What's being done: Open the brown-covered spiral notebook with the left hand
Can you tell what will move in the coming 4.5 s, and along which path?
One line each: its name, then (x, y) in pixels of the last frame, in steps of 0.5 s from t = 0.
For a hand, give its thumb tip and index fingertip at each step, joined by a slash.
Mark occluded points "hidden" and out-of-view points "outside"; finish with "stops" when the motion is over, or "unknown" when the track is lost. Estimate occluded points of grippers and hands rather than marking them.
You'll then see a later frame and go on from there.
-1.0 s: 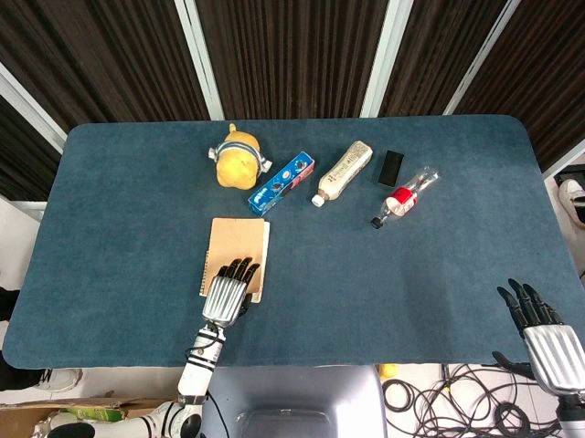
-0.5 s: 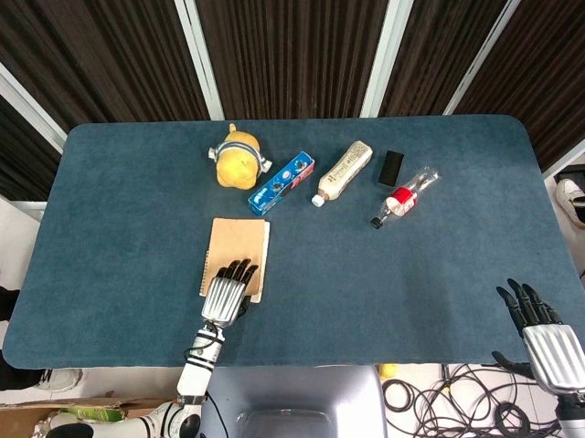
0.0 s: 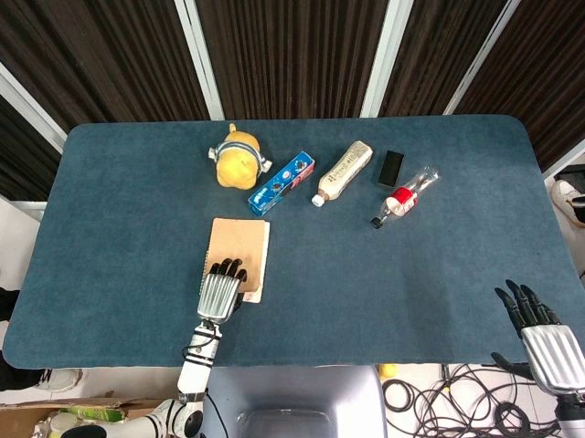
brown-covered spiral notebook: (236, 259) (236, 259) (233, 258) (222, 253) (211, 251) (208, 252) stops
left robot hand: (243, 287)/(245, 272) (235, 271)/(235, 261) (198, 249)/(194, 238) (168, 252)/(165, 243) (152, 258)/(147, 241) (149, 270)/(140, 229) (135, 282)/(128, 232) (118, 301)/(112, 248) (101, 321)/(96, 265) (90, 332)/(87, 276)
right robot hand: (492, 353)/(495, 288) (492, 354)/(495, 289) (491, 356)/(494, 291) (492, 355)/(495, 290) (492, 355)/(495, 290) (492, 354)/(495, 289) (491, 352)/(495, 288) (490, 348)/(497, 284) (490, 344)/(500, 280) (490, 341)/(501, 278)

